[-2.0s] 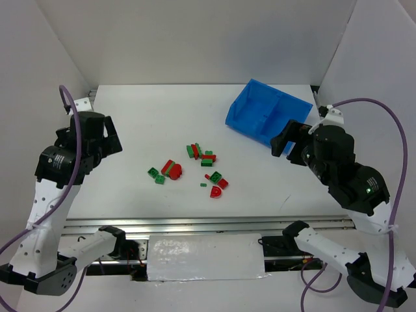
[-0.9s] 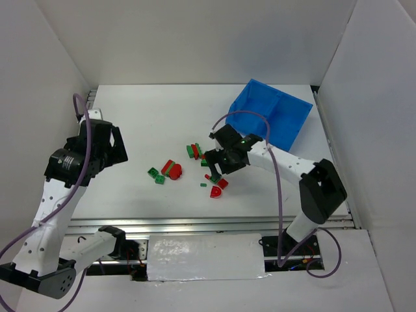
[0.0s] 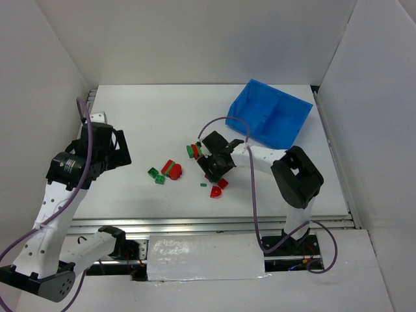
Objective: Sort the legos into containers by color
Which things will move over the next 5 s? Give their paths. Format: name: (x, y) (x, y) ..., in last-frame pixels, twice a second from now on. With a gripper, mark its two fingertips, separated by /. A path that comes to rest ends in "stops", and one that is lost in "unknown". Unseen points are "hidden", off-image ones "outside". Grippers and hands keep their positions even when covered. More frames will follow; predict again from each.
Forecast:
green square brick: hidden hidden (281, 112) (283, 129) (291, 131) (291, 131) (291, 131) (291, 131) hidden hidden (291, 131)
red square brick: (223, 183) (223, 183) (223, 183) (223, 183) (223, 183) (223, 183) (224, 181) (224, 174) (237, 117) (247, 115) (254, 115)
robot's left gripper: (98, 161)/(124, 156) (98, 161)/(125, 155) (99, 161)/(126, 156) (102, 161)/(128, 156) (104, 159)/(130, 154) (112, 161)/(137, 156) (112, 166)/(137, 162) (111, 168)/(136, 163) (114, 171)/(139, 166) stops
robot's right gripper: (210, 181)/(221, 173) (214, 164)/(224, 159) (275, 97)/(286, 101) (279, 107)/(298, 115) (222, 141)/(244, 143) (214, 181)/(230, 177) (218, 183)/(227, 180) (219, 168)/(227, 166) (235, 109)/(243, 109) (240, 95)/(259, 98) (210, 163)/(231, 161)

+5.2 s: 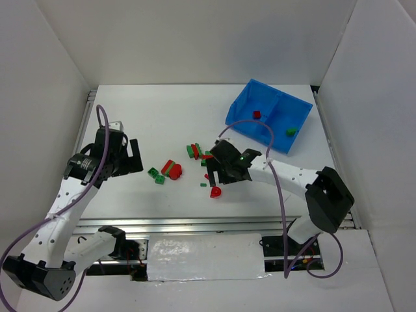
red half-round brick: (216, 192) (216, 192) hidden (214, 185) (214, 185) (215, 185) (223, 158) (235, 132) (240, 124) (245, 116) (245, 116)
robot's right gripper: (212, 184)/(232, 180) (208, 191)/(226, 187) (213, 195)/(221, 193) (210, 168)/(223, 167) (211, 184)/(228, 183) (214, 185)/(221, 185) (221, 160)/(229, 161) (245, 99)/(261, 104) (218, 130)/(238, 130) (199, 171)/(209, 168) (205, 178)/(211, 175)

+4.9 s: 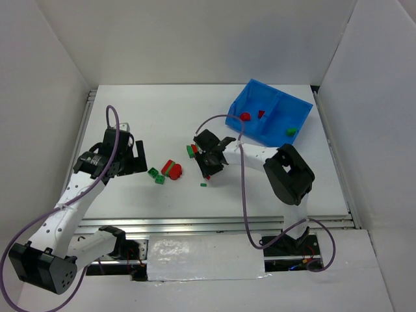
tiny red brick: (207, 176) (209, 177) hidden hidden (258, 120) (258, 120) (258, 120) (258, 120) hidden (258, 120) (258, 120)
tiny green brick: (203, 185) (203, 185) (203, 185) (203, 185) (203, 185) (203, 185) (203, 185) (203, 185) hidden hidden (283, 128)
robot's right gripper: (204, 177)/(211, 174) (209, 176)/(210, 175) (235, 104)/(237, 104) (246, 101)/(264, 104) (233, 111)/(253, 113) (192, 182)/(212, 180) (197, 184)/(208, 183) (201, 181)/(206, 181) (253, 124)/(258, 126) (284, 111)/(301, 121) (224, 124)/(245, 128)

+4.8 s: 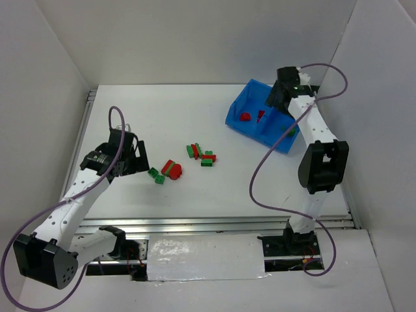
green rectangular brick: (207, 162) (207, 162) hidden hidden hidden hidden hidden hidden hidden (286, 127) hidden
long red curved brick: (209, 158) (209, 158) hidden hidden hidden (199, 165) (197, 164) (192, 151) (187, 143) (184, 154) (189, 164)
green studded brick: (209, 153) (209, 153) hidden hidden hidden (196, 161) hidden hidden (182, 139) (179, 152) (183, 162)
robot's left gripper: (122, 170)/(145, 166) (121, 170)/(144, 166) (122, 171)/(145, 167) (123, 171)/(146, 167) (162, 152)/(180, 147) (187, 168)/(201, 160) (199, 170)/(203, 167) (194, 165)/(199, 160) (182, 150)/(188, 148) (178, 161)/(183, 163) (185, 169)/(188, 174)
robot's right gripper: (271, 107)/(291, 116) (195, 154)/(216, 154) (198, 163)/(217, 163) (204, 165)/(215, 165) (200, 168)/(208, 162) (199, 174)/(206, 166) (198, 174)/(205, 165) (204, 178)/(210, 169) (253, 133)/(264, 136) (281, 107)/(295, 116) (251, 108)/(270, 115)

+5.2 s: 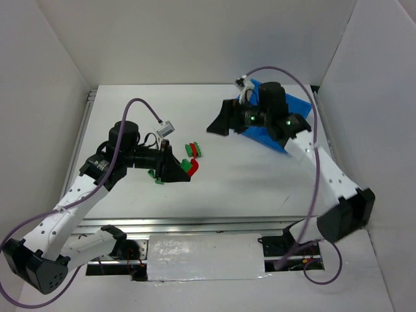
red square brick: hidden hidden hidden (261, 114) (261, 114) hidden (261, 114) (261, 114) (261, 111) (262, 105) (262, 105)
long red curved brick: (192, 167) (195, 166) (194, 166) (194, 168) (194, 171) (194, 171) (204, 159) (249, 105) (252, 113) stops
green studded brick: (186, 166) (188, 162) (187, 160) (188, 162) (189, 166) (189, 166) (183, 156) (178, 154) (179, 156) (188, 153) (192, 149)
robot's left gripper: (188, 173)/(191, 178) (193, 170)/(193, 175) (193, 168)/(193, 173) (190, 156)/(194, 169) (189, 155)/(193, 165) (191, 159)/(193, 164) (184, 148)/(187, 153) (177, 146)/(183, 149) (178, 147)/(183, 149) (190, 144)/(193, 150) (193, 144)/(195, 151)
robot's right gripper: (210, 127)/(223, 125) (194, 155)/(194, 147) (195, 161)/(194, 157) (197, 163)/(195, 159) (197, 166)/(196, 162) (197, 166)/(196, 162) (208, 159)/(208, 154) (252, 96)/(259, 99) (239, 87)/(259, 93) (201, 139)/(207, 157) (189, 132)/(186, 152)

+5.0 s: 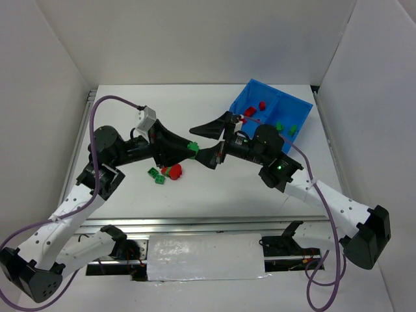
green studded brick: (192, 150) (192, 149) (263, 119) (293, 106) (294, 118) hidden (295, 122) stops
green square brick: (153, 172) (153, 172) (153, 172) (153, 172) (153, 172) (153, 172) (153, 172) (151, 176) (153, 180) stops
robot's left gripper: (193, 144)/(195, 152) (191, 138)/(196, 151) (163, 123)/(183, 123) (137, 147)/(159, 142) (141, 157)/(162, 154) (152, 165)/(171, 165) (140, 172)/(159, 167) (142, 176)/(154, 167) (148, 175)/(151, 172) (141, 174)/(152, 164) (143, 184)/(153, 171)
robot's right gripper: (190, 130)/(188, 152) (188, 141)/(187, 150) (252, 117)/(252, 125) (291, 101)/(297, 110) (276, 94)/(291, 108) (232, 134)/(251, 141) (226, 146)/(244, 152) (222, 151)/(241, 155) (222, 151)/(241, 154) (221, 153)/(240, 156) (220, 155)/(239, 158)

